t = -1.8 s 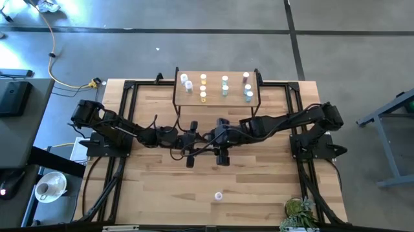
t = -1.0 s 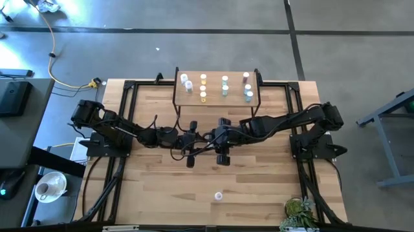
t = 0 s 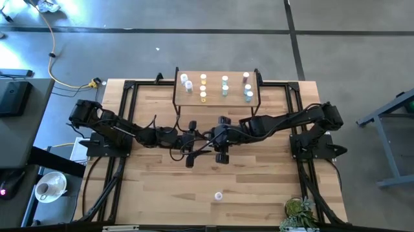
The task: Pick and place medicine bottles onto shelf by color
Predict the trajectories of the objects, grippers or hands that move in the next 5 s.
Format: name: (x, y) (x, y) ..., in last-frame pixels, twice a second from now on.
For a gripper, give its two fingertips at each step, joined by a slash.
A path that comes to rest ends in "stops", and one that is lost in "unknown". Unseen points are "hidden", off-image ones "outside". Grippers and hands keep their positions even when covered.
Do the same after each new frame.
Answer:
small green bottle with white cap: hidden hidden (217, 131) (235, 98) (235, 94) (231, 96) (226, 99) stops
robot's right gripper: (211, 146)/(211, 141) (213, 147)/(213, 142) (219, 136)/(220, 131) (232, 102)/(234, 97) (234, 92)/(237, 89) (226, 101)/(229, 97) stops

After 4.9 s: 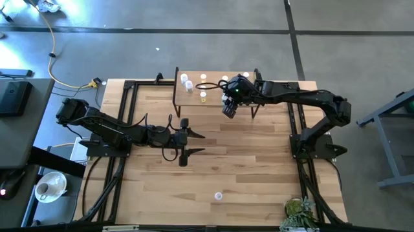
robot's left gripper: (205, 139)/(205, 149) (205, 139)/(205, 149) (205, 139)/(205, 149) (204, 139)/(204, 150) (196, 140)/(196, 150) (187, 150)/(186, 160) stops
robot's right gripper: (224, 102)/(227, 96) (223, 104)/(227, 98) (225, 101)/(229, 96) (226, 103)/(229, 97) (231, 110)/(234, 103) (241, 141)/(242, 134) (240, 162)/(240, 155) (234, 184)/(232, 177) (231, 190)/(229, 183) (227, 197)/(225, 190) (226, 198)/(223, 190)

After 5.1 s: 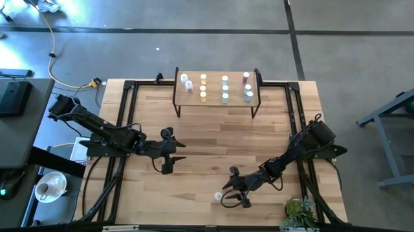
white medicine bottle: (219, 197) (219, 197) (218, 197) (215, 192) (203, 168) (198, 162) (196, 161) (196, 161) (196, 161) (197, 160) (197, 147)
robot's left gripper: (186, 147)/(186, 157) (186, 147)/(186, 157) (186, 147)/(186, 157) (186, 147)/(186, 157) (192, 149)/(192, 159) (196, 156)/(195, 166) (196, 156)/(195, 166) (197, 156)/(196, 165) (197, 158)/(196, 164) (196, 158)/(196, 163) (196, 144)/(196, 150)
robot's right gripper: (226, 198)/(223, 190) (221, 202)/(217, 193) (220, 203)/(217, 195) (217, 200)/(215, 195) (204, 172)/(203, 167) (198, 167)/(197, 161) (197, 166)/(197, 160) (197, 167)/(196, 161) (197, 167)/(196, 161) (198, 167)/(198, 158) (207, 155)/(207, 146)

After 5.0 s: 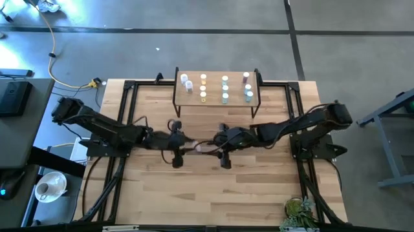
white medicine bottle: (197, 147) (188, 111) (185, 95) stops
robot's left gripper: (196, 144)/(196, 150) (188, 108)/(190, 113) (184, 92)/(187, 96) (185, 93)/(188, 97) (184, 93)/(187, 97) (183, 93)/(187, 97) (183, 91)/(189, 97) (180, 76)/(187, 83) (184, 69)/(191, 75) (193, 76)/(194, 77) (194, 81)/(194, 81)
robot's right gripper: (207, 155)/(207, 146) (218, 145)/(218, 136) (220, 145)/(220, 136) stops

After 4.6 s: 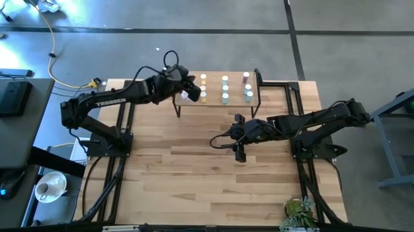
robot's left gripper: (194, 77)/(194, 77) (195, 82)/(195, 82) (194, 80)/(194, 80) (194, 82)/(194, 82) (194, 84)/(194, 84) (191, 84)/(191, 84) (190, 85)/(190, 85) (189, 87)/(189, 87) (182, 82)/(182, 82) (179, 109)/(179, 109) (172, 127)/(172, 127)
robot's right gripper: (221, 145)/(222, 136) (222, 145)/(222, 136) (222, 145)/(222, 137) (222, 146)/(223, 137) (222, 146)/(223, 137) (222, 146)/(223, 137) (222, 146)/(223, 137) (222, 146)/(223, 137) (237, 141)/(235, 132) (247, 139)/(246, 130) (249, 143)/(249, 134)

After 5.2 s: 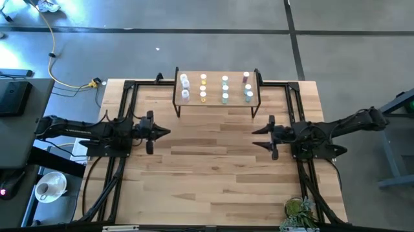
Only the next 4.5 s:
robot's left gripper: (171, 131)/(171, 131) (169, 130)/(169, 130) (165, 122)/(165, 122) stops
robot's right gripper: (252, 142)/(251, 134) (257, 135)/(257, 128) (260, 126)/(262, 119) (260, 123)/(262, 116) stops

